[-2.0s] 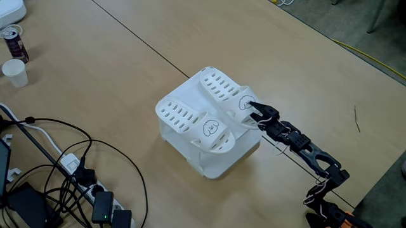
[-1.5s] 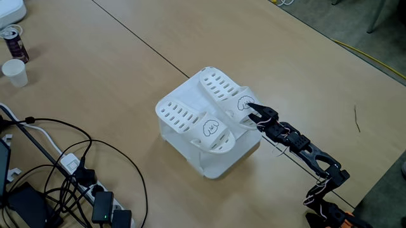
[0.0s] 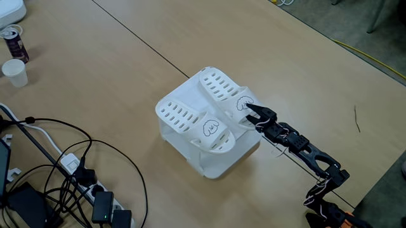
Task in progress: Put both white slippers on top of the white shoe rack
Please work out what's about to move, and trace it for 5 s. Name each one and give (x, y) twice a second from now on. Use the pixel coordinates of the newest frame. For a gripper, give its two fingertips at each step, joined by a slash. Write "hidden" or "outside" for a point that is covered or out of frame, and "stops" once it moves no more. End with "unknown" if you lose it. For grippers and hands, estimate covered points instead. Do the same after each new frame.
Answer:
white slipper with dog print: (230, 99) (230, 99) (230, 99) (229, 99) (229, 99) (222, 105) (222, 104) (225, 103) (225, 104) stops
gripper: (248, 104)/(247, 110) (247, 104)/(246, 109) (246, 101)/(244, 106) (245, 101)/(244, 107) (246, 101)/(246, 102) (238, 107)/(238, 108) (240, 105)/(240, 106) (244, 104)/(243, 105) (243, 106)/(243, 108) (244, 105)/(242, 111) (249, 104)/(247, 110)

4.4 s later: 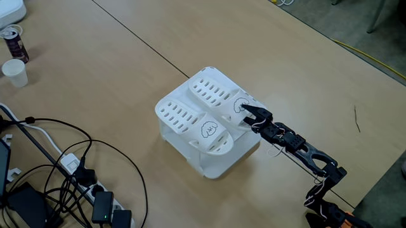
gripper: (243, 105)/(242, 111) (248, 105)/(247, 111) (258, 105)/(256, 111) (273, 103)/(270, 108) (284, 103)/(284, 104) (282, 106)/(282, 106) (274, 109)/(274, 109) (269, 112)/(269, 112) (268, 112)/(268, 113) (263, 115)/(263, 116) (267, 112)/(267, 112)

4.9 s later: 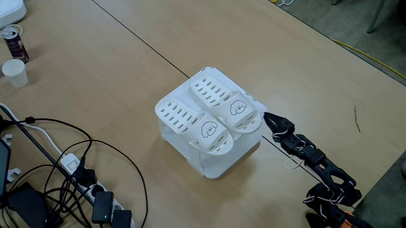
gripper: (266, 112)/(266, 113) (267, 122)/(267, 122) (261, 136)/(261, 136) (259, 140)/(258, 140) (259, 133)/(259, 133) (258, 129)/(258, 129) (257, 127)/(257, 128) (257, 129)/(257, 129) (243, 154)/(243, 154) (234, 163)/(234, 163) (232, 156)/(232, 156)

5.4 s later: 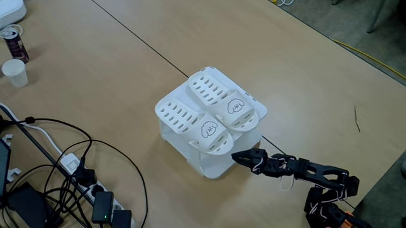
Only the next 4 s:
gripper: (233, 154)/(233, 154) (228, 152)/(229, 152) (227, 152)/(227, 152) (244, 137)/(244, 138) (276, 132)/(275, 132) (311, 137)/(310, 137) (354, 168)/(353, 167) (358, 180)/(358, 179) (358, 180)/(358, 179)

